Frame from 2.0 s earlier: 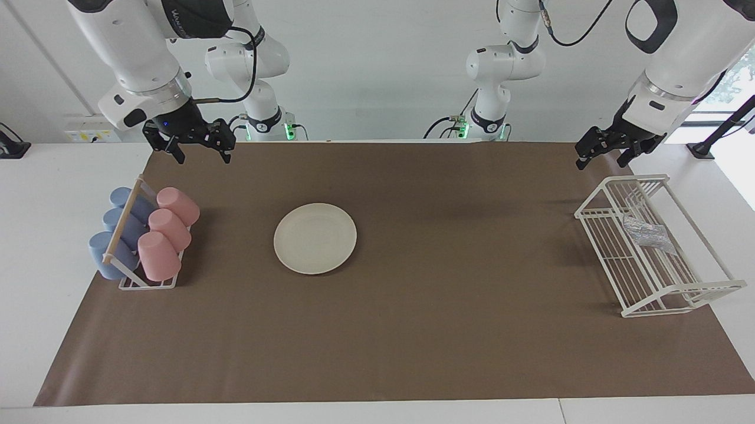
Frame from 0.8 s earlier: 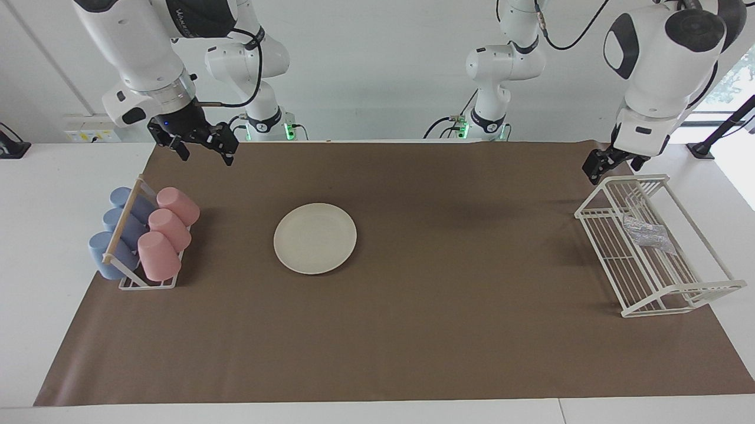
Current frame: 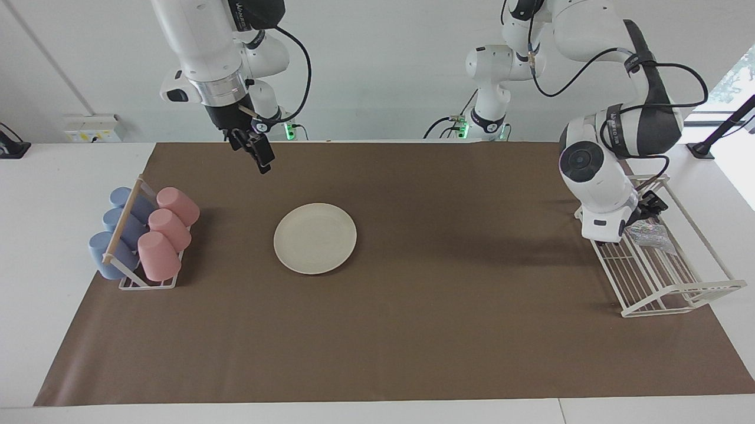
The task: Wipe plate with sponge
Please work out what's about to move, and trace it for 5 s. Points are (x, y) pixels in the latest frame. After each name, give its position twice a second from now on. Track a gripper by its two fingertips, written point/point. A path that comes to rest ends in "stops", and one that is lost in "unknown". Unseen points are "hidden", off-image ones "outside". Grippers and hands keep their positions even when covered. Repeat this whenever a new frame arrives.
silver mesh sponge: (648, 233) (648, 234) (652, 239) (657, 236) (649, 216) (587, 188) (544, 172) (492, 166) (445, 165) (431, 160) (423, 157)
robot's left gripper: (617, 240)/(654, 219) (616, 246)/(651, 227) (634, 240)/(642, 236) (646, 237)/(648, 236) (637, 206)/(639, 205) (582, 181)/(583, 181) (555, 164)/(556, 164) (504, 161)/(504, 161) (464, 163)/(464, 163) (446, 153)/(445, 153) (440, 153)/(439, 153)
robot's right gripper: (238, 149)/(264, 171) (268, 145)/(284, 171) (287, 151)/(299, 179) (316, 166)/(328, 198) (352, 154)/(364, 185) (358, 149)/(371, 180) (362, 145)/(372, 176) (367, 137)/(377, 167) (366, 134)/(377, 164) (380, 137)/(392, 165) (397, 140)/(406, 167)

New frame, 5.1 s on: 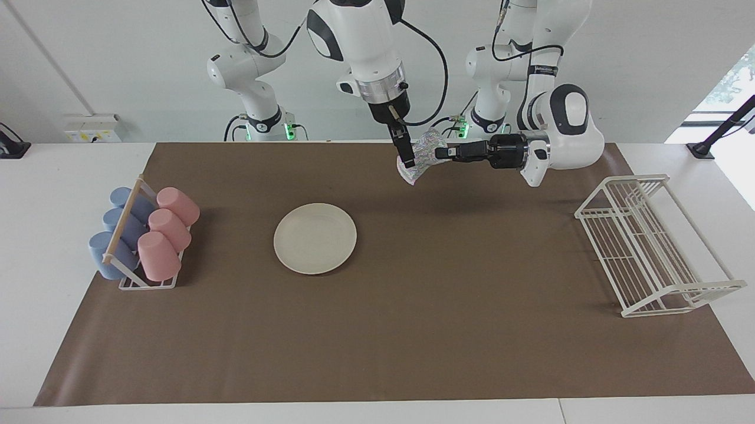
silver mesh sponge: (421, 157) (421, 157) (421, 157) (422, 156) (423, 155) (420, 158) (399, 178) (361, 218) (343, 231) (323, 236) (308, 239)
robot's left gripper: (440, 153)/(439, 153) (440, 153)/(439, 154) (440, 153)/(439, 153) (440, 153)/(439, 153) (439, 152)/(438, 153) (443, 151)/(437, 155) (456, 157)/(451, 164) (482, 169)/(481, 175) (500, 183)/(510, 187) (517, 190)/(534, 192) (536, 194)/(559, 194)
robot's right gripper: (400, 140)/(409, 167) (407, 142)/(416, 168) (410, 144)/(418, 169) (417, 151)/(424, 169) (420, 160)/(421, 164) (420, 161)/(420, 164) (388, 189)/(389, 192) (350, 229)/(351, 232) (340, 235)/(341, 238) (318, 241)/(320, 243) (303, 245)/(305, 247)

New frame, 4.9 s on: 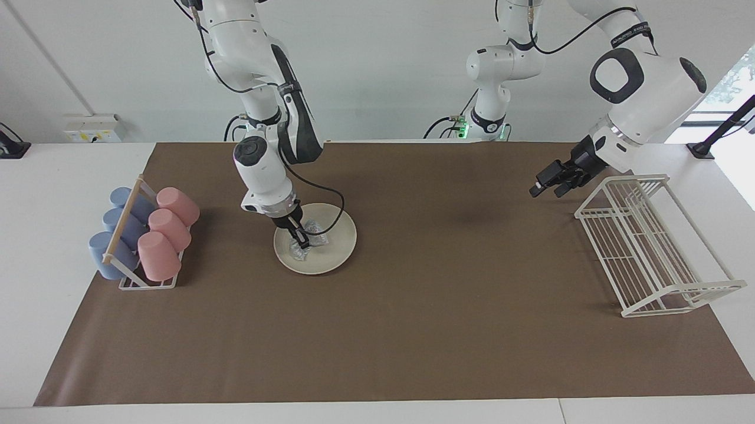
silver mesh sponge: (308, 239) (322, 235) (317, 236) (310, 238) (320, 234) (336, 215) (342, 179) (335, 158) (363, 145) stops
robot's left gripper: (534, 194)/(556, 194) (553, 191)/(580, 190) (567, 162)/(602, 159) (570, 151)/(607, 148) (565, 157)/(603, 155) (566, 158)/(604, 155) (555, 157)/(589, 154) (503, 147)/(522, 153) (444, 131)/(451, 142) (395, 123)/(404, 139) (380, 128)/(389, 141)
robot's right gripper: (304, 245)/(305, 247) (325, 237)/(326, 239) (318, 240)/(319, 242) (300, 245)/(301, 247) (327, 235)/(329, 237) (331, 234)/(333, 236) (338, 185)/(339, 188) (341, 146)/(342, 149) (361, 148)/(362, 151) stops

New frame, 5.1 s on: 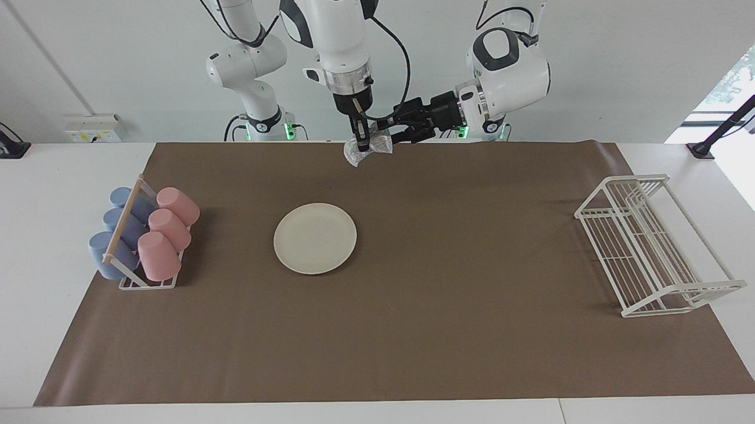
silver mesh sponge: (368, 144) (368, 145) (372, 148) (396, 158) (447, 171) (512, 178) (565, 182) (617, 179) (667, 186) (681, 210) (667, 224)
robot's left gripper: (380, 130)/(388, 142) (382, 138)/(383, 139) (384, 139)/(384, 140) (423, 158)/(423, 159) (485, 170)/(486, 170) (526, 178)/(527, 178) (583, 173)/(584, 173) (635, 166)/(637, 166) (667, 174)/(669, 173) (668, 211)/(670, 210) (654, 220)/(656, 220)
robot's right gripper: (364, 147)/(365, 150) (364, 148)/(365, 151) (361, 140)/(366, 155) (304, 139)/(326, 161) (226, 163)/(261, 171) (199, 172)/(239, 171) (185, 177)/(227, 175) (176, 171)/(218, 170) (171, 172)/(214, 171) (165, 173)/(208, 171) (165, 173)/(208, 171)

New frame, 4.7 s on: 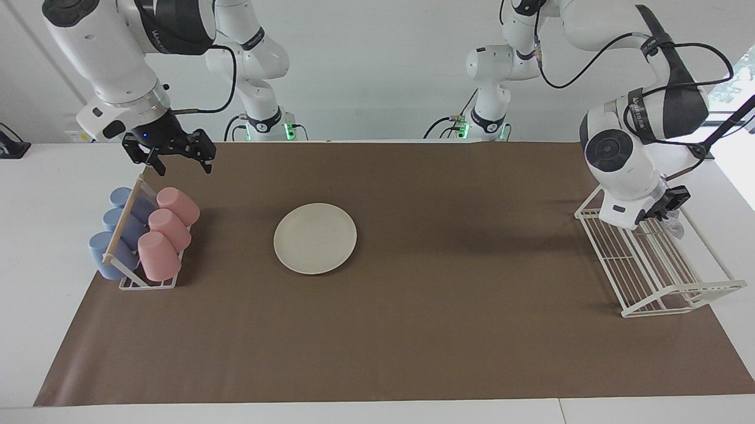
silver mesh sponge: (671, 223) (665, 225) (658, 228) (651, 230) stops
robot's left gripper: (662, 216)/(664, 215) (649, 223)/(651, 222) (640, 226)/(641, 226) (635, 230)/(646, 225) (620, 234)/(660, 217) (611, 236)/(650, 218) (600, 224)/(634, 205) (580, 173)/(612, 160) (567, 166)/(598, 157) stops

